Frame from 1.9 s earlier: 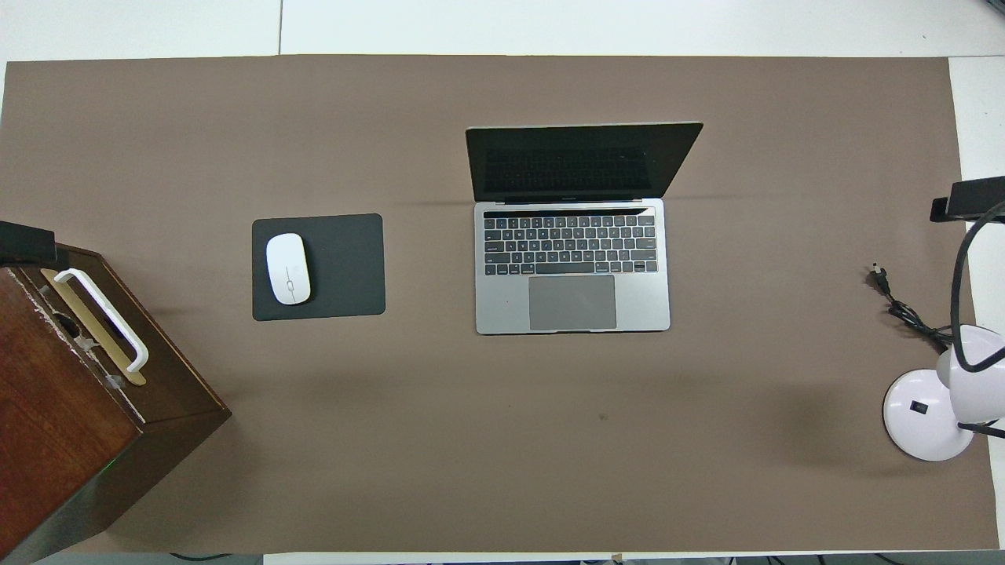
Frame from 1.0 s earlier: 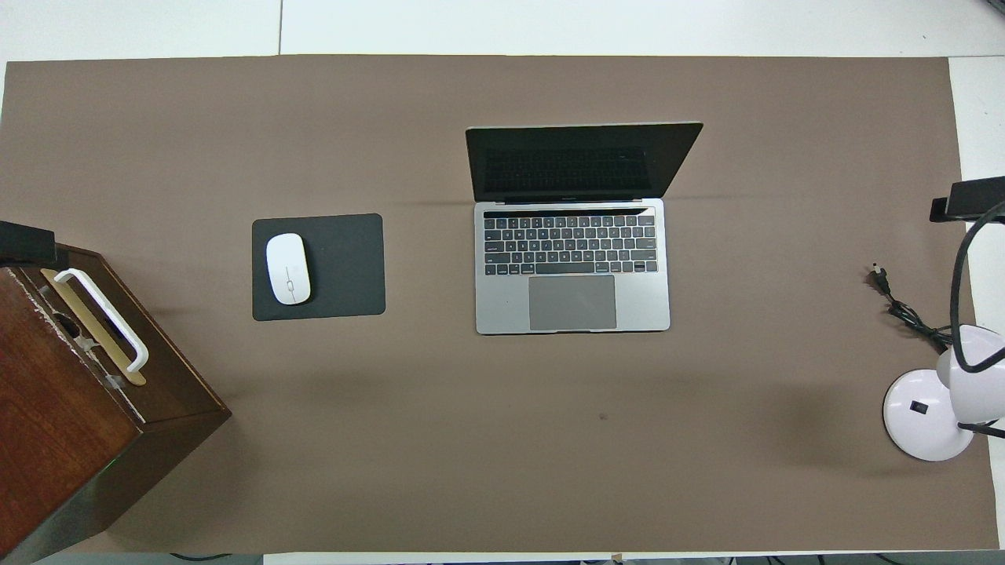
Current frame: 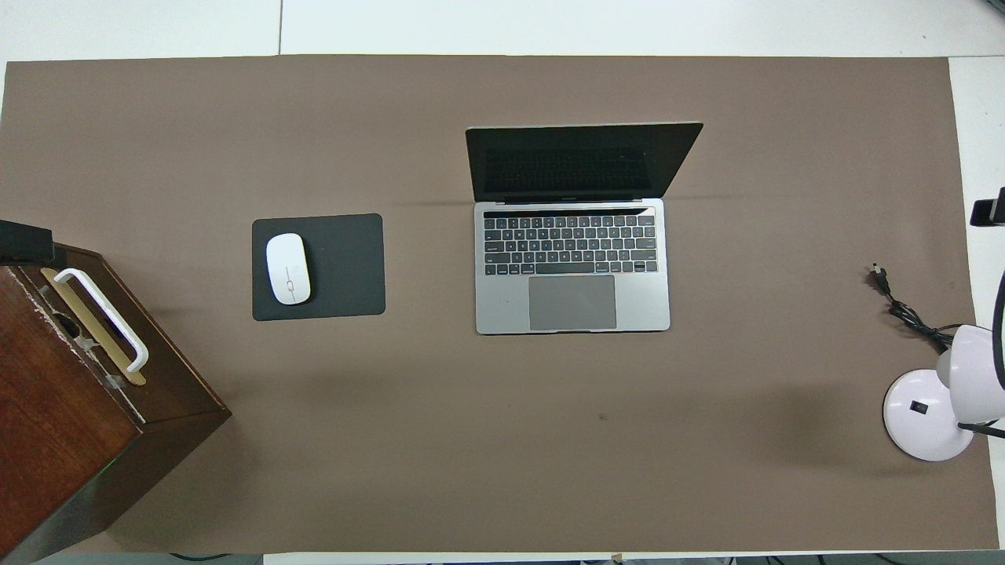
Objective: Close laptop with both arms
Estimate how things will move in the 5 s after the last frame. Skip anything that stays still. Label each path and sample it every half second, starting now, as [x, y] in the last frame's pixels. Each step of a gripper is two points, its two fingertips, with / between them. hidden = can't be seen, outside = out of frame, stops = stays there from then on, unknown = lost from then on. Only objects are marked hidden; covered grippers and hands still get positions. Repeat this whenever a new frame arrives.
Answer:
robot's left gripper: [54, 257]/outside [56, 253]/outside [45, 256]/[2, 267] [25, 251]/[24, 251] [52, 218]/[51, 218] [181, 218]/[180, 218] [259, 240]/[259, 240] [340, 252]/[339, 252] [402, 260]/[401, 259] [465, 289]/[464, 288] [481, 294]/[481, 294]
robot's right gripper: outside/[980, 213] outside/[956, 219] [1003, 205]/[921, 201] [996, 157]/[915, 153] [983, 92]/[905, 90] [932, 15]/[877, 14] [858, 1]/[851, 2] [759, 13]/[759, 13] [692, 23]/[691, 22] [610, 40]/[610, 40] [553, 70]/[552, 70]

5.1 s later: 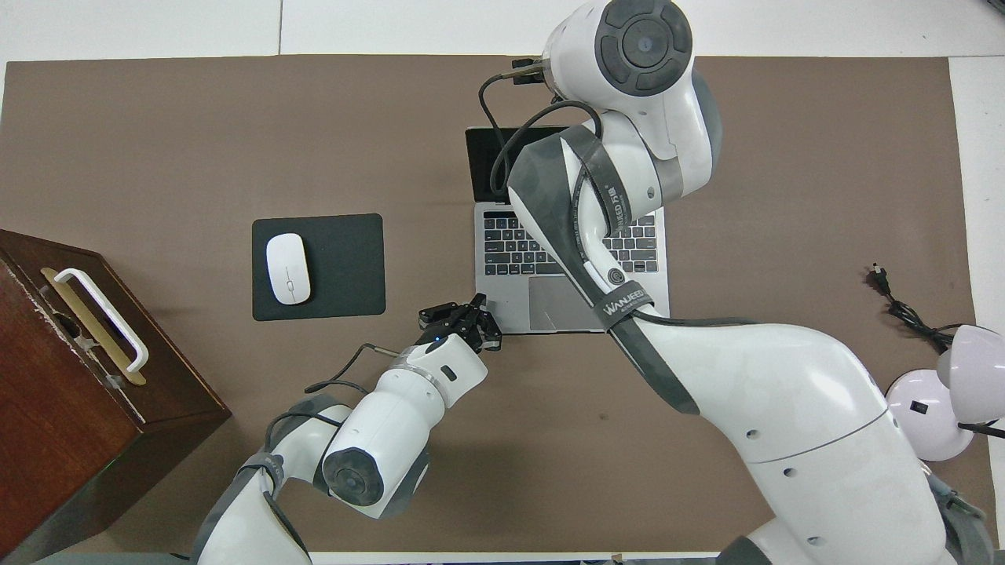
silver laptop: [578, 228] [578, 228] [578, 228] [578, 230] [578, 239] [577, 253] [576, 265] stops
robot's right gripper: [554, 71]/[553, 71] [574, 73]/[573, 73] [594, 86]/[593, 86] [614, 122]/[613, 122] [613, 154]/[613, 154] [620, 184]/[620, 184] [615, 220]/[615, 220] [616, 232]/[616, 232] [616, 239]/[615, 238] [616, 240]/[615, 239] [610, 228]/[609, 228]

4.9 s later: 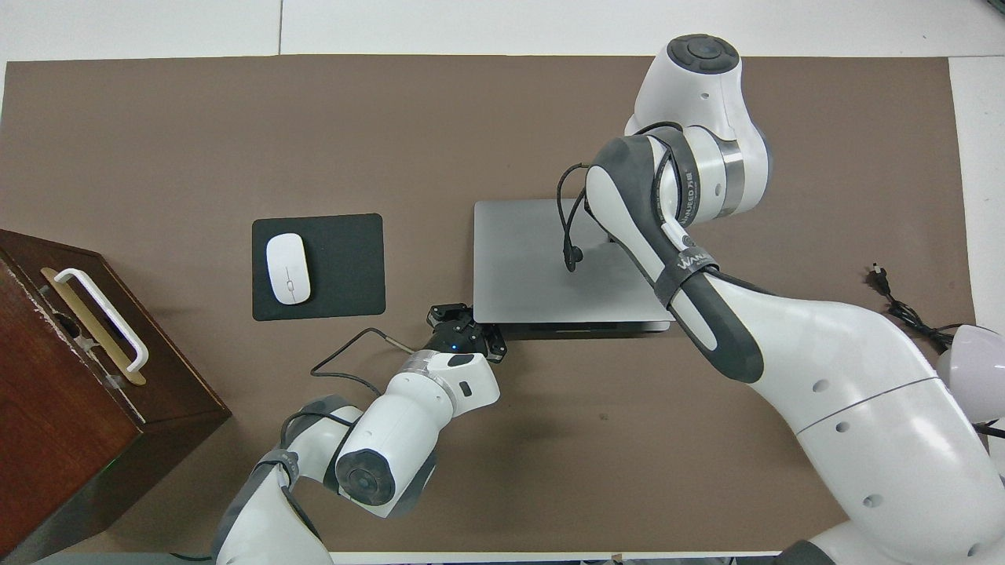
robot's left gripper: [488, 301]/[488, 301] [488, 301]/[488, 301] [488, 301]/[488, 301] [485, 301]/[484, 301] [457, 313]/[456, 312] [401, 326]/[401, 326] [286, 317]/[285, 317] [195, 307]/[149, 302] [96, 292]/[12, 298] [56, 266]/outside [88, 254]/[3, 265]
robot's right gripper: [614, 235]/[613, 234] [607, 202]/[607, 202] [680, 152]/[679, 152] [714, 143]/[681, 143] [748, 130]/[687, 129] [785, 113]/[720, 114] [841, 110]/[766, 111] [909, 141]/[821, 139] [917, 186]/[822, 184] outside/[915, 194] outside/[934, 201]

